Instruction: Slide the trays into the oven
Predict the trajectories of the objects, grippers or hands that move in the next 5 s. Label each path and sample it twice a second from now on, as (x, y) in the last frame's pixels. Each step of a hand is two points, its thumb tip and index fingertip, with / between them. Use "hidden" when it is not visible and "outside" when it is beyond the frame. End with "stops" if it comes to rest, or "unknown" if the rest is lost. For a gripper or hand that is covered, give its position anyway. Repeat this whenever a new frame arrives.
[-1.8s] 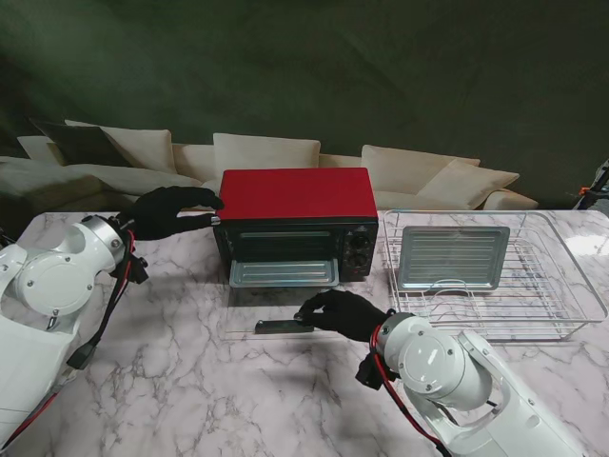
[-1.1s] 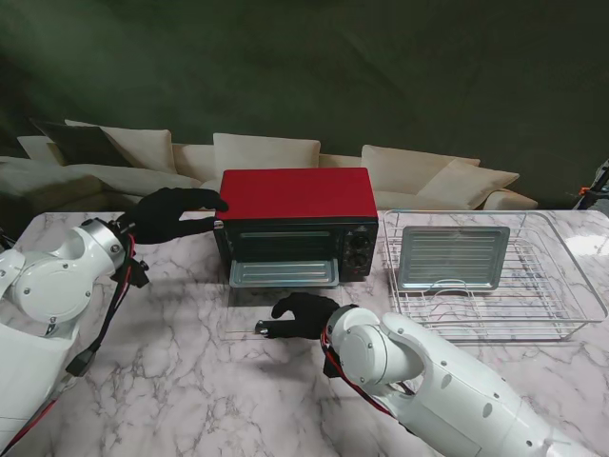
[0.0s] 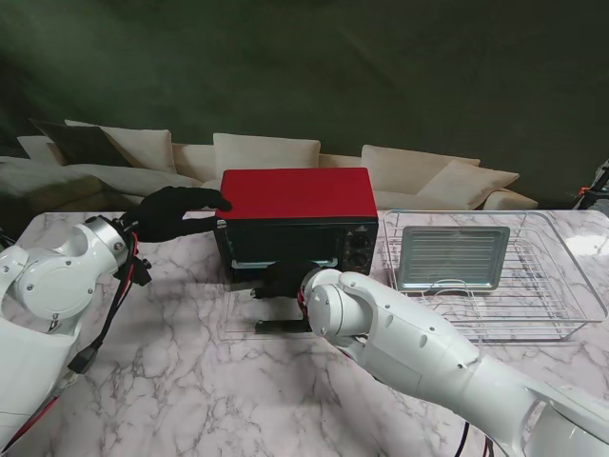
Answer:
left robot hand: (225, 223)/(231, 208) (225, 224)/(231, 209) (224, 226)/(230, 211) (224, 226)/(230, 211) (225, 226)/(230, 211) (226, 228)/(232, 212) (232, 233)/(235, 216) (242, 240)/(243, 221) stops
right robot hand: (252, 293)/(265, 277) (253, 290)/(267, 271) (258, 293)/(270, 275) (283, 307)/(290, 295) (332, 298)/(339, 282) (380, 252)/(388, 229) (413, 226)/(419, 195) (435, 233)/(440, 203) (451, 250)/(453, 219) (466, 262)/(463, 234) (468, 263)/(463, 242)

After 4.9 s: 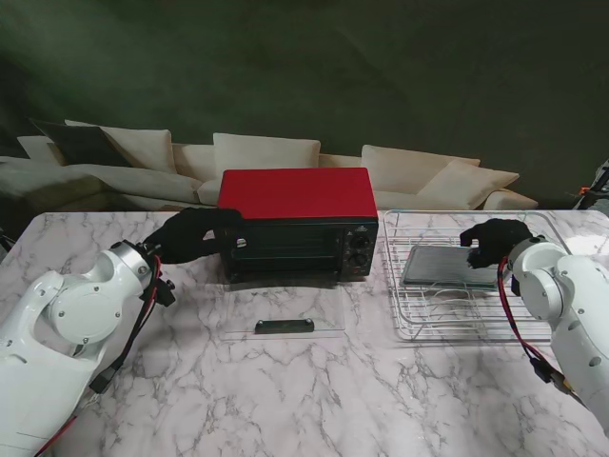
silver baking tray: (458, 267) (459, 260) (457, 250) (447, 242) (400, 245) (376, 252) (371, 257) (367, 260) (356, 266) (348, 266) (343, 256)
left robot hand: (245, 242)/(243, 220) (247, 244)/(245, 221) (260, 246)/(263, 210) (278, 247)/(286, 198) (322, 239)/(329, 180) (340, 232)/(344, 183) (346, 232)/(353, 208) (342, 237)/(339, 220) (332, 243)/(327, 227) (323, 243)/(318, 228) (316, 235)/(311, 218)
right robot hand: (468, 264)/(462, 244) (469, 257)/(464, 236) (466, 246)/(461, 221) (456, 237)/(450, 209) (408, 239)/(400, 210) (384, 246)/(376, 216) (378, 250)/(369, 221) (373, 249)/(365, 221) (372, 242)/(368, 203) (389, 245)/(390, 199) (423, 268)/(436, 217)

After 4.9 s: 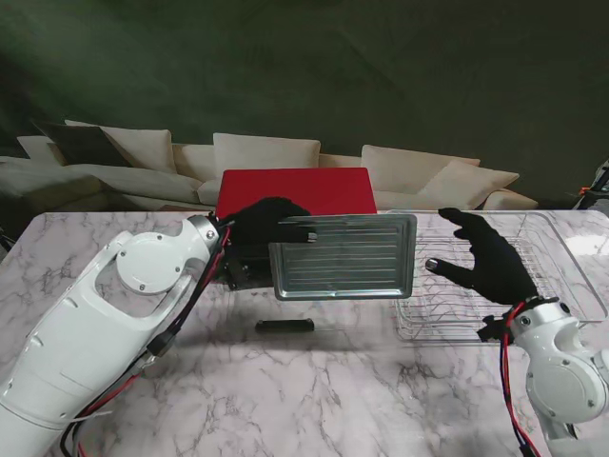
silver baking tray: (343, 257) (344, 252) (346, 251) (348, 259) (349, 264) (345, 267) (340, 276) (324, 298) (298, 311) (279, 307) (275, 297)
left robot hand: (316, 236)/(311, 219) (316, 231)/(311, 215) (319, 229)/(313, 214) (322, 233)/(318, 218) (326, 237)/(326, 221) (327, 229)/(337, 213) (298, 217)/(309, 197) (254, 213)/(262, 197) (234, 215)/(239, 201) (231, 217)/(236, 204) (230, 218)/(234, 205)
right robot hand: (427, 264)/(440, 211) (400, 288)/(414, 245) (376, 290)/(397, 253) (375, 286)/(394, 265) (373, 287)/(393, 270) (372, 288)/(393, 273) (368, 295)/(389, 283) (352, 316)/(370, 307) (324, 329)/(343, 319) (304, 322)/(323, 314) (298, 310)/(318, 303)

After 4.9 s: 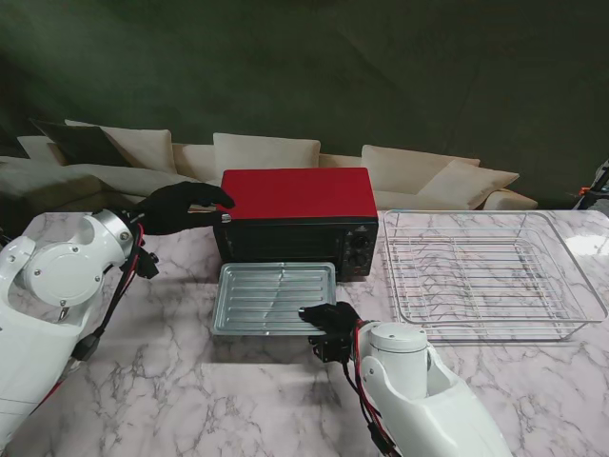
silver baking tray: (275, 299) (273, 289) (278, 289) (283, 289) (284, 285) (282, 281) (284, 277) (288, 276) (287, 280) (287, 276) (286, 270)
right robot hand: (299, 312)/(318, 306) (297, 302)/(317, 294) (302, 300)/(321, 292) (308, 299)/(326, 291) (308, 295)/(326, 287) (306, 290)/(325, 283) (308, 285)/(327, 279) (313, 283)/(331, 277) (312, 288)/(330, 282) (311, 284)/(329, 279) (309, 278)/(327, 274)

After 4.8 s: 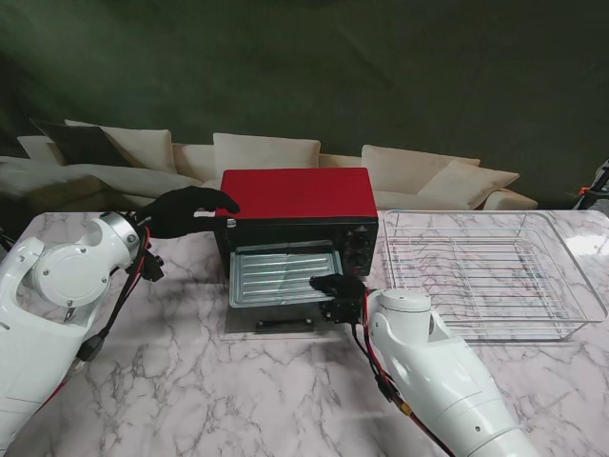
silver baking tray: (286, 273) (285, 266) (284, 256) (283, 252) (283, 252) (284, 254) (285, 259) stops
right robot hand: (310, 282)/(328, 277) (308, 274)/(326, 269) (305, 264)/(324, 261) (304, 260)/(323, 257) (304, 258)/(322, 256) (307, 260)/(324, 258) (311, 265)/(328, 262) stops

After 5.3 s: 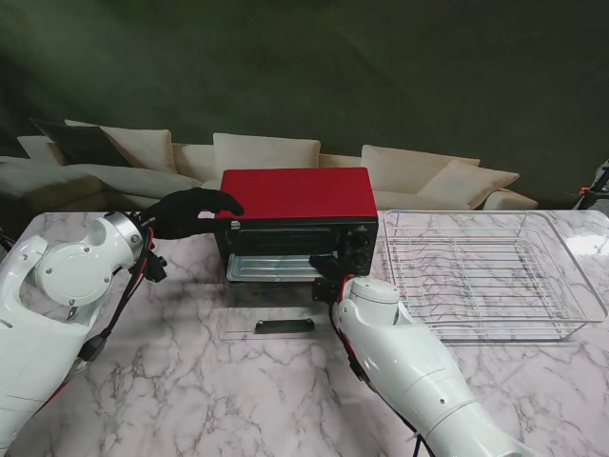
right robot hand: (309, 260)/(324, 260) (307, 257)/(322, 258) (310, 255)/(321, 260) (323, 251)/(321, 267) (332, 250)/(322, 273) (337, 251)/(327, 276) (342, 252)/(337, 284) (346, 258)/(345, 289) (346, 277)/(346, 286) (306, 313)/(323, 306) (264, 327)/(292, 311)

